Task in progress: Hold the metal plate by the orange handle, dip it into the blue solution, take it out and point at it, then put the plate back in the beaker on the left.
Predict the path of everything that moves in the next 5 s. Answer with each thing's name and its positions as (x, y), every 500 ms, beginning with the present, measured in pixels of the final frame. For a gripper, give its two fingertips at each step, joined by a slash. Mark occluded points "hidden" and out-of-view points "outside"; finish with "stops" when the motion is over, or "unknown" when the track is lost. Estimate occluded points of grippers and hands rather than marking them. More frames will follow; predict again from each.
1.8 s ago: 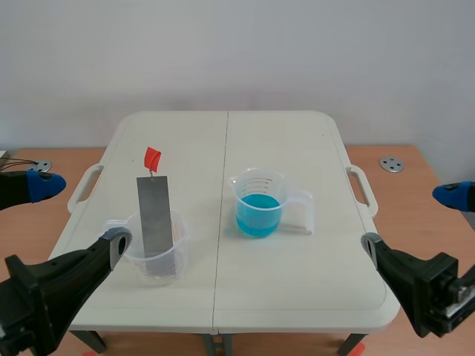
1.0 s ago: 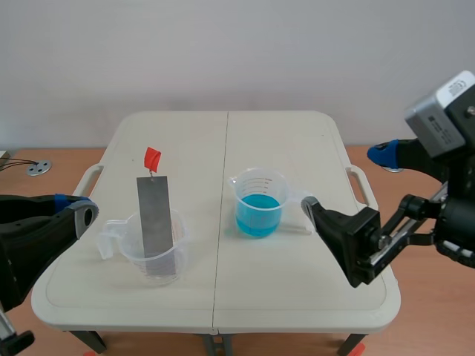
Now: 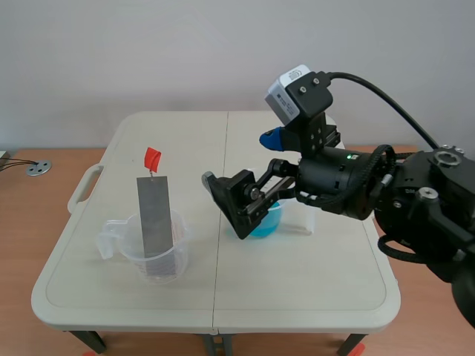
metal plate with orange handle: (157, 221) (157, 221) (157, 221) (157, 221) (157, 221) (155, 222) (151, 220) (146, 215) (133, 197) (165, 167) (198, 137)
robot's right gripper: (214, 176)/(266, 144) (174, 179)/(225, 152) (134, 173)/(186, 146) (117, 176)/(170, 149) (132, 173)/(161, 158) (143, 167)/(154, 161) (139, 163)/(140, 162) (130, 172)/(131, 171) (123, 144)/(125, 143) (120, 118)/(122, 116) (154, 73)/(155, 72)

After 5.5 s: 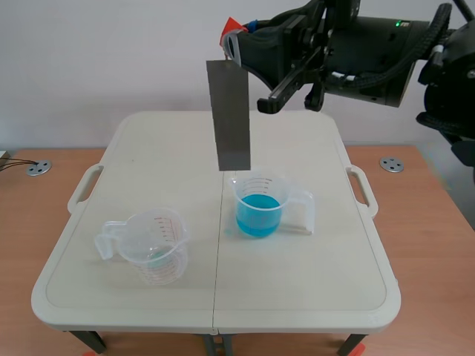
metal plate with orange handle: (230, 108) (245, 104) (261, 100) (273, 98) (273, 99) (273, 99) (272, 99) (272, 102) (272, 118) (273, 134) (273, 152)
robot's left gripper: outside outside (63, 168)/(63, 168) (138, 153)/(138, 153) (194, 153)/(194, 153) (224, 165)/(224, 165) (224, 155)/(224, 155) (215, 155)/(215, 155) (133, 182)/(133, 182) (33, 241)/(33, 241) outside
robot's right gripper: (238, 40)/(239, 39) (267, 38)/(269, 37) (287, 27)/(288, 26) (286, 28)/(288, 27) (286, 28)/(288, 27) (286, 28)/(288, 27) (286, 28)/(288, 27) (286, 28)/(288, 27) (289, 36)/(291, 35) (290, 70)/(291, 69) (290, 104)/(291, 104)

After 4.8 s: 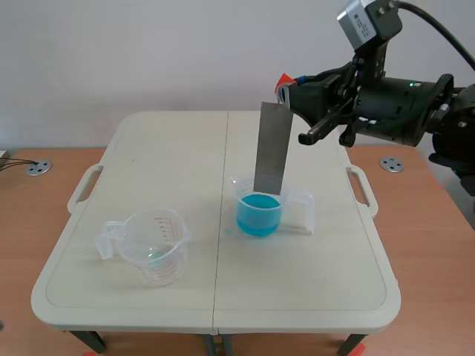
metal plate with orange handle: (273, 144) (272, 165) (267, 176) (263, 177) (263, 177) (263, 177) (260, 174) (257, 170) (254, 165) (251, 152) (253, 140)
robot's right gripper: (287, 89)/(288, 89) (282, 118)/(283, 117) (272, 141)/(273, 141) (263, 147)/(264, 146) (263, 147)/(264, 146) (263, 147)/(264, 146) (263, 147)/(264, 146) (263, 145)/(264, 144) (257, 128)/(259, 127) (254, 110)/(255, 109) (252, 100)/(253, 99)

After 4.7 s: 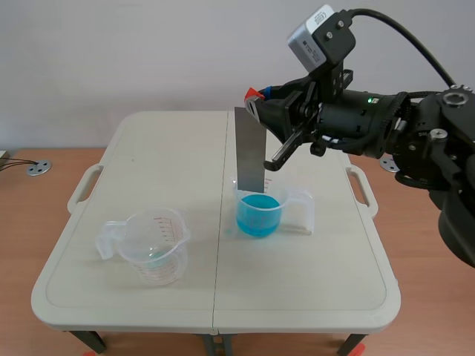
metal plate with orange handle: (251, 145) (254, 137) (263, 106) (263, 92) (263, 78) (262, 79) (261, 79) stops
robot's left gripper: outside outside (29, 236)/(29, 236) (101, 162)/(101, 162) (162, 156)/(162, 156) (186, 148)/(186, 148) (199, 151)/(199, 151) (212, 144)/(212, 144) (210, 146)/(210, 146) (167, 163)/(167, 163) (73, 184)/(73, 184)
robot's right gripper: (255, 101)/(256, 100) (262, 86)/(263, 85) (273, 48)/(274, 46) (267, 21)/(269, 19) (274, 3)/(276, 2) stops

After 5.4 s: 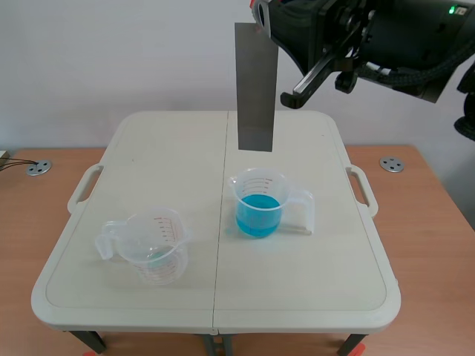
metal plate with orange handle: (256, 81) (208, 85) (157, 99) (111, 119) (111, 159) (118, 174) (119, 182) (123, 201) (133, 226) (143, 235) (141, 230)
robot's right gripper: (267, 4)/(269, 3) outside (131, 6)/(133, 4) (91, 40)/(93, 38) (93, 95)/(95, 93) (101, 118)/(102, 116) (97, 127)/(99, 126) (103, 146)/(105, 145) (114, 180)/(116, 179) (129, 206)/(130, 204) (125, 221)/(147, 200)

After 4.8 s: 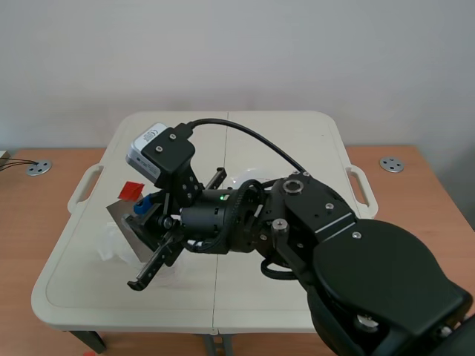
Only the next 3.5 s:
robot's left gripper: outside outside outside outside outside/(26, 207) (47, 158)/(93, 199) (81, 147)/(124, 189) (83, 148)/(126, 190)
robot's right gripper: (131, 219)/(141, 209) (117, 215)/(151, 183) (123, 187)/(179, 149) (182, 172)/(235, 137) (237, 189)/(293, 146) (293, 230)/(351, 184) (314, 238)/(373, 193) (316, 237)/(375, 192)

